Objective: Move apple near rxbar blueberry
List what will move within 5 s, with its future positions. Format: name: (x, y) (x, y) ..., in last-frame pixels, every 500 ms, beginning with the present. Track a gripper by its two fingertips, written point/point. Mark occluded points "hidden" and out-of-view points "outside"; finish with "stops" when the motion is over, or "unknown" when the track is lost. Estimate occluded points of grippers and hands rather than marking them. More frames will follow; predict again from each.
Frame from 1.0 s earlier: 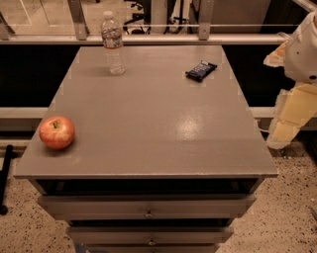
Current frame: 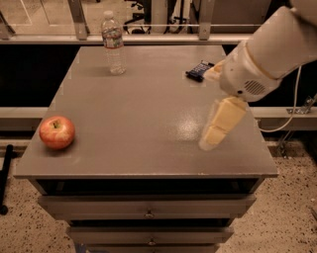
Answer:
red apple: (57, 133) (57, 133) (57, 133) (57, 133) (57, 133) (57, 133) (56, 132) (55, 130) (54, 128) (72, 119) (104, 102)
robot gripper: (205, 146)/(206, 76) (183, 145)/(187, 77) (162, 145)/(168, 79) (138, 146)/(148, 82) (110, 149)/(123, 88) (83, 152)/(98, 94) (65, 151)/(80, 100) (52, 148)/(65, 107) (39, 146)/(50, 114) (58, 133)/(69, 103) (90, 116)/(101, 87)

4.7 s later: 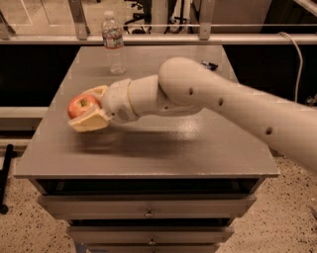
red apple: (85, 110) (113, 98) (140, 89) (167, 80) (196, 70) (222, 64) (230, 66) (231, 69) (224, 70) (219, 71) (217, 72)
robot gripper: (71, 123)/(82, 94) (99, 112)/(110, 83) (126, 102)/(138, 73) (152, 92)/(166, 65) (181, 80)/(198, 56) (206, 71)/(226, 51) (214, 71)/(233, 55) (215, 73)/(233, 58) (210, 74)/(228, 60) (205, 75)/(223, 61) (203, 76)/(223, 62)

